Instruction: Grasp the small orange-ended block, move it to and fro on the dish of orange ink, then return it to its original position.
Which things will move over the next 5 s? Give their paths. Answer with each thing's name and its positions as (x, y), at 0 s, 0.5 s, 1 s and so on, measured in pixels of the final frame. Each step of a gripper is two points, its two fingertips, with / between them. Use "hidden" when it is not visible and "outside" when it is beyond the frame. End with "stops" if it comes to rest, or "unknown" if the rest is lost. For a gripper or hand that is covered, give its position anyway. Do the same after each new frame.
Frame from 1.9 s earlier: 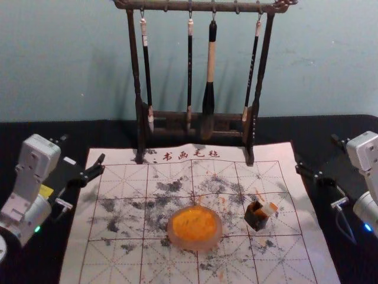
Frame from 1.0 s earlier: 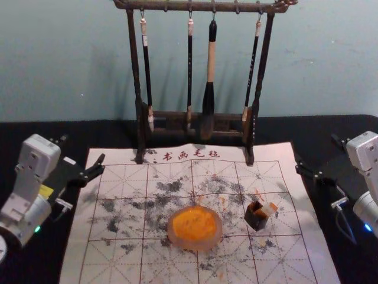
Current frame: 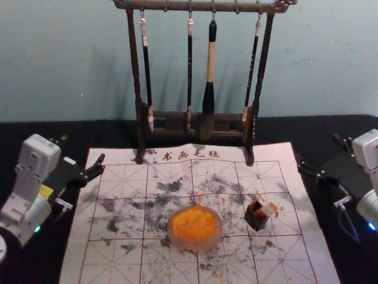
robot's right gripper: (299, 153)/(333, 134) (297, 162)/(329, 142) (273, 197)/(301, 172) (260, 215)/(285, 189) (260, 221)/(285, 196) (260, 220)/(285, 196) (261, 220)/(285, 196) (264, 215)/(280, 199) (271, 210)/(276, 205) stops

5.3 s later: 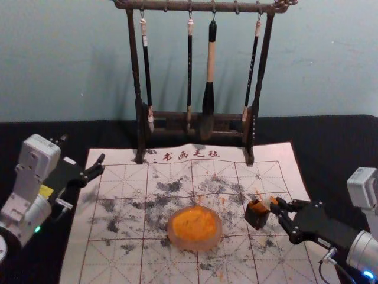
orange ink stick with white band: (265, 205) (261, 194) (255, 186) (239, 193) (223, 201) (210, 210) (206, 220) (205, 225) (199, 224) (199, 217) (205, 212)
robot's right gripper: (273, 203)/(276, 201) (275, 193)/(278, 191) (265, 182)/(267, 179) (242, 186)/(243, 182) (227, 194)/(228, 190) (216, 201)/(217, 198) (211, 214)/(212, 210) (209, 218)/(210, 214) (205, 217)/(205, 213) (203, 210)/(204, 207) (210, 202)/(211, 198)

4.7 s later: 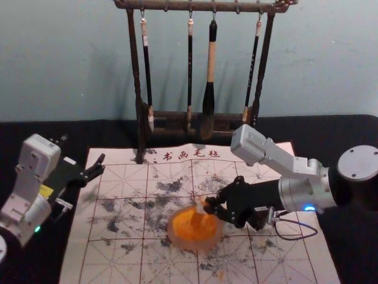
orange ink stick with white band: (200, 213) (208, 212) (208, 221) (202, 225) (196, 225) (195, 220) (197, 214) (206, 214) (209, 221) (203, 223) (202, 221)
robot's right gripper: (205, 206)/(206, 202) (213, 203)/(214, 200) (216, 214)/(217, 210) (208, 218)/(209, 214) (201, 217)/(202, 213) (200, 215)/(201, 211) (203, 207)/(203, 203) (212, 206)/(213, 202) (218, 215)/(218, 211) (210, 217)/(211, 213) (206, 210)/(207, 206)

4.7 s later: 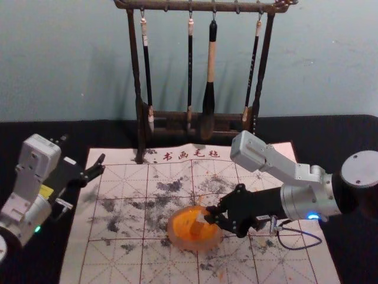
orange ink stick with white band: (199, 222) (204, 221) (208, 219) (210, 219) (201, 224) (197, 219) (200, 210) (208, 203) (226, 192) (246, 194) (267, 195)
robot's right gripper: (207, 215)/(207, 211) (208, 206)/(208, 202) (215, 205)/(216, 202) (218, 212)/(219, 208) (207, 218)/(208, 214) (201, 211)/(202, 207) (207, 203)/(207, 200) (212, 197)/(213, 194) (233, 185)/(234, 181) (267, 180)/(268, 176) (277, 190)/(279, 187)

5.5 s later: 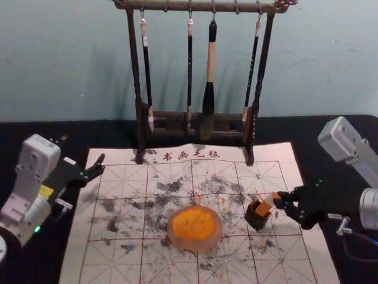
orange ink stick with white band: (268, 204) (266, 211) stops
robot's right gripper: (277, 199)/(278, 195) (273, 206)/(275, 203) (271, 212)/(272, 209) (269, 211)/(271, 207) (269, 210)/(271, 207) (269, 210)/(271, 207) (264, 216)/(272, 201) (260, 223)/(276, 195) (259, 215)/(277, 185) (283, 155)/(314, 131) (305, 181)/(339, 164)

